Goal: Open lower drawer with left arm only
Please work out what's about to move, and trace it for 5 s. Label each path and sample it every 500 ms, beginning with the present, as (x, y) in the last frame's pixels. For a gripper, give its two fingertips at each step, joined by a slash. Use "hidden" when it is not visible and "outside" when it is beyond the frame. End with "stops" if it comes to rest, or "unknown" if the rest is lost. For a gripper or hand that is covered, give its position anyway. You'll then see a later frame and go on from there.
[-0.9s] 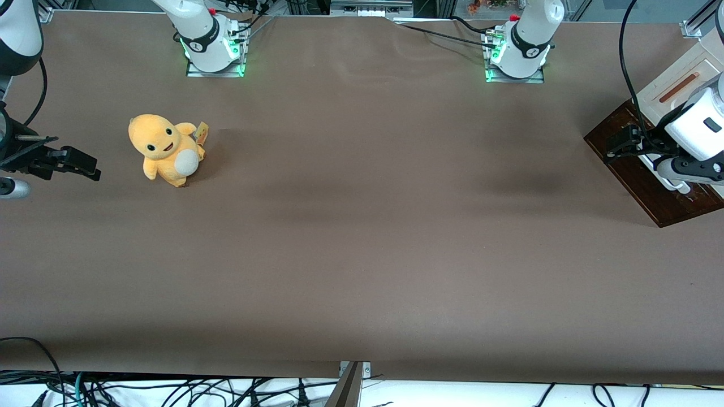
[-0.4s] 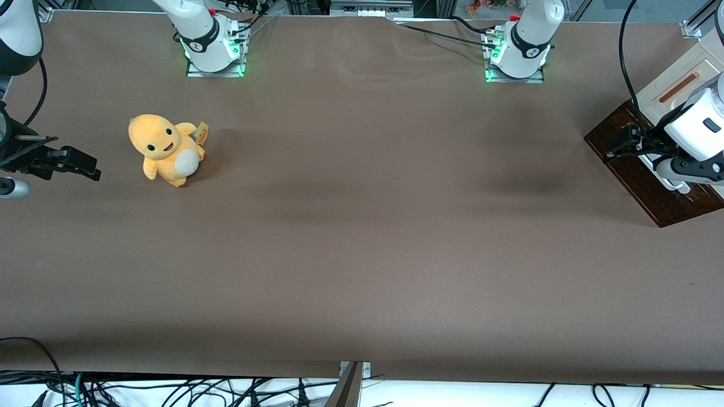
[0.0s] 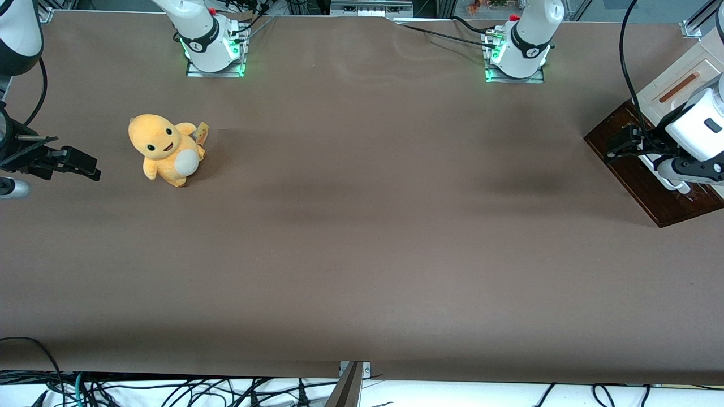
right gripper: (606, 157)/(609, 145) (609, 158)/(611, 146) (610, 158)/(613, 146) (626, 164)/(628, 152) (639, 170)/(640, 160) (643, 174)/(644, 164) (647, 177)/(648, 168) (650, 174)/(651, 165) (653, 171)/(654, 162) (656, 168)/(656, 161) (658, 166)/(658, 161)

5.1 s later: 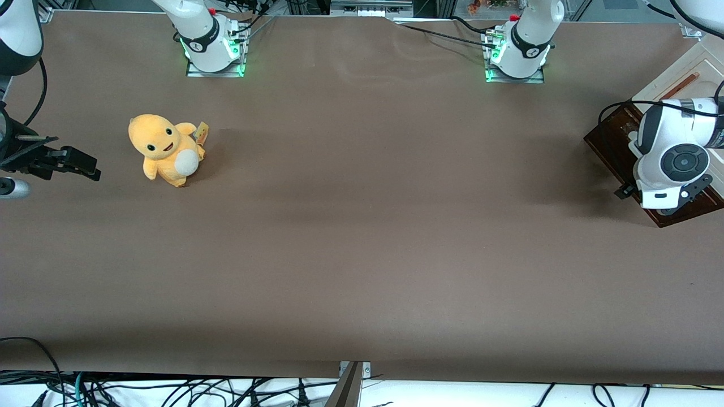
dark wooden lower drawer with white handle: (680, 153) (676, 156) (666, 163) (661, 166) stops
right gripper: (658, 165)/(658, 161) (653, 168)/(653, 164) (643, 175)/(643, 171) (639, 179)/(639, 174) (635, 183)/(635, 177) (637, 187)/(637, 178) (631, 191)/(631, 181) (618, 192)/(619, 180) (612, 181)/(615, 168) (602, 166)/(605, 153) (595, 160)/(598, 148)

